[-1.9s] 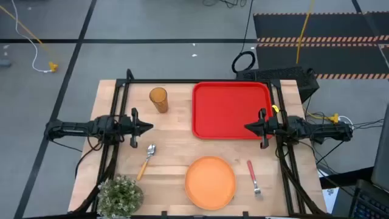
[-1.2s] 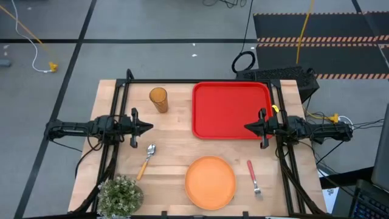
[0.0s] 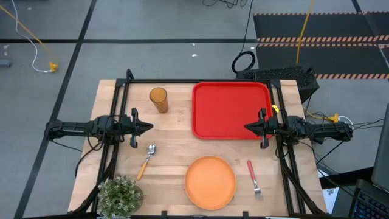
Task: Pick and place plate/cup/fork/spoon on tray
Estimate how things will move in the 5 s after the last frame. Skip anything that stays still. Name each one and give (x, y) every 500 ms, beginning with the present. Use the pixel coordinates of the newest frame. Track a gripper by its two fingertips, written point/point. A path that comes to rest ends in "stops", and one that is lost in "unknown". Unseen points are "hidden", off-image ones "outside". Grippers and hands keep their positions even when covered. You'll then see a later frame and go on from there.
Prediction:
robot's left gripper: (153, 126)/(153, 128) (153, 126)/(153, 128) (153, 126)/(153, 128) (153, 126)/(153, 128) (153, 126)/(153, 127) (141, 106)/(141, 107) (137, 84)/(137, 84) (151, 68)/(151, 68) (164, 60)/(164, 61) (163, 77)/(164, 77) (156, 84)/(156, 84)
robot's right gripper: (244, 127)/(244, 127) (244, 127)/(244, 127) (244, 127)/(244, 127) (244, 127)/(244, 127) (244, 127)/(244, 127) (244, 127)/(244, 127) (244, 127)/(244, 127) (244, 127)/(244, 127) (244, 127)/(244, 127) (245, 125)/(245, 125) (256, 111)/(256, 111)

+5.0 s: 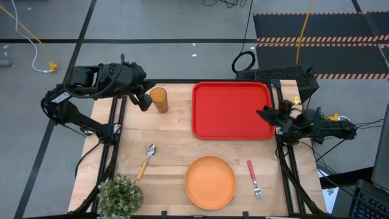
amber plastic cup: (159, 100) (159, 100) (159, 100) (159, 100) (159, 100) (158, 101) hidden (181, 78) (187, 77) (199, 75) (205, 79)
robot's left gripper: (156, 84)/(156, 84) (156, 93)/(156, 94) (167, 100)/(169, 102) (155, 98)/(160, 103) (158, 102)/(162, 106) (162, 105)/(162, 106) (167, 101)/(167, 101) (176, 85)/(177, 86) (185, 76)/(185, 76) (196, 67)/(196, 67) (205, 82)/(205, 82)
robot's right gripper: (256, 111)/(256, 111) (252, 98)/(252, 98) (245, 95)/(245, 95) (243, 98)/(243, 98) (243, 96)/(243, 96) (244, 91)/(244, 91) (250, 92)/(250, 92) (255, 97)/(255, 97) stops

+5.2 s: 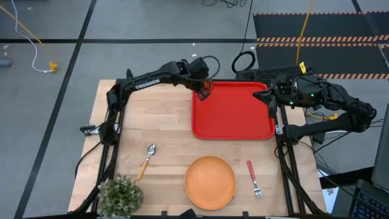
robot's left gripper: (201, 86)/(202, 86) (200, 88)/(200, 89) (201, 88)/(201, 89) (197, 92)/(197, 94) (202, 92)/(202, 95) (202, 88)/(202, 95) (202, 83)/(204, 91) (204, 80)/(207, 87) (204, 76)/(208, 83) (199, 67)/(203, 74) (181, 80)/(185, 87)
robot's right gripper: (253, 94)/(253, 94) (253, 92)/(253, 92) (252, 92)/(252, 92) (252, 92)/(252, 92) (252, 92)/(252, 92) (252, 92)/(252, 92) (252, 92)/(252, 92) (252, 92)/(252, 92) (251, 92)/(251, 92) (241, 102)/(241, 102) (221, 129)/(225, 128)

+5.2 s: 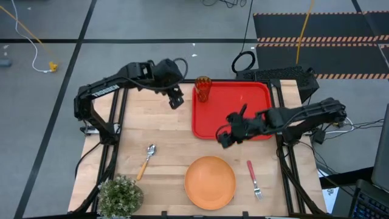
orange plate: (210, 182) (210, 182) (210, 182) (210, 182) (208, 179) (210, 165) (215, 149) (220, 133) (225, 119) (228, 115) (229, 113)
robot's left gripper: (179, 88)/(183, 95) (179, 114)/(181, 122) (180, 122)/(182, 130) (180, 126)/(182, 134) (181, 125)/(183, 133) (182, 123)/(185, 130) (182, 117)/(186, 125) (182, 108)/(186, 115) (194, 92)/(198, 100) (195, 84)/(200, 91) (198, 90)/(204, 97)
robot's right gripper: (219, 142)/(224, 140) (222, 161)/(228, 156) (225, 169)/(233, 164) (225, 168)/(232, 165) (227, 166)/(227, 166) (230, 157)/(230, 157) (237, 139)/(237, 139) (242, 125)/(242, 125) (246, 114)/(246, 114) (247, 107)/(247, 107) (247, 107)/(247, 107)

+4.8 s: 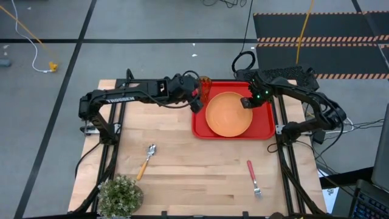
robot's left gripper: (197, 88)/(202, 94) (200, 94)/(205, 100) (198, 94)/(203, 99) (197, 97)/(202, 103) (200, 92)/(205, 98) (194, 93)/(199, 99) (180, 97)/(185, 102) (182, 108)/(186, 114) (184, 115)/(187, 122) stops
robot's right gripper: (248, 108)/(248, 108) (247, 105)/(247, 105) (246, 104)/(249, 104) (249, 96)/(253, 95) (251, 94)/(254, 93) (251, 96)/(254, 95) (248, 111)/(251, 111) (250, 138)/(254, 138) (251, 168)/(255, 167) (253, 181)/(258, 180) (253, 180)/(257, 178)

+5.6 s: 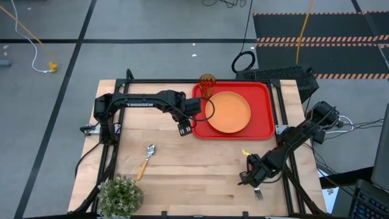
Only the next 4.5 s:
fork with pink handle: (255, 181) (256, 180) (253, 173) (245, 160) (238, 148) (235, 138) (232, 129) stops
robot's left gripper: (183, 118)/(186, 125) (184, 118)/(186, 125) (188, 117)/(190, 124) (195, 126)/(200, 130) (203, 120)/(210, 119) (211, 124)/(218, 123) (216, 119)/(222, 117) (220, 122)/(226, 120) stops
robot's right gripper: (252, 181)/(255, 180) (254, 179)/(255, 179) (251, 173)/(252, 173) (244, 162)/(244, 161) (238, 148)/(238, 148) (232, 135)/(233, 135) (232, 131)/(232, 130) stops

